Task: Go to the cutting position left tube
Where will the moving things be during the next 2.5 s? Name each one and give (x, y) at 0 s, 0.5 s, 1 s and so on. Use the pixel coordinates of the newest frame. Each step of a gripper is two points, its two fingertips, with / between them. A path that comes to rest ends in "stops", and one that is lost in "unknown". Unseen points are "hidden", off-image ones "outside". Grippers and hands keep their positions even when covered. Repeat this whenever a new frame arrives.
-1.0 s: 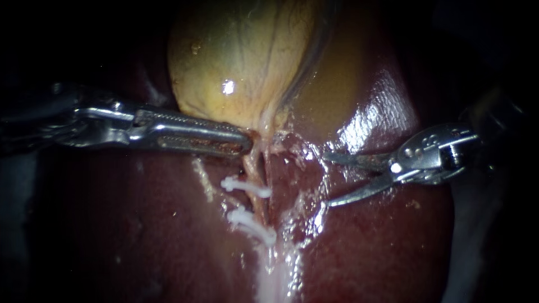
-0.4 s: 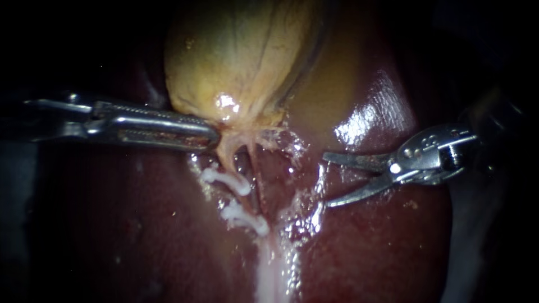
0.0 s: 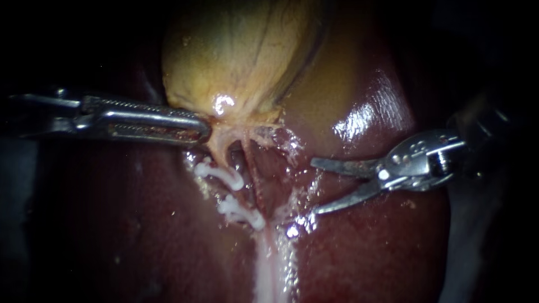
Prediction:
right gripper: (311, 162)/(313, 211) (257, 184)/(255, 232) (235, 178)/(229, 225) (223, 180)/(215, 221) (208, 187)/(199, 228) (197, 193)/(191, 233)

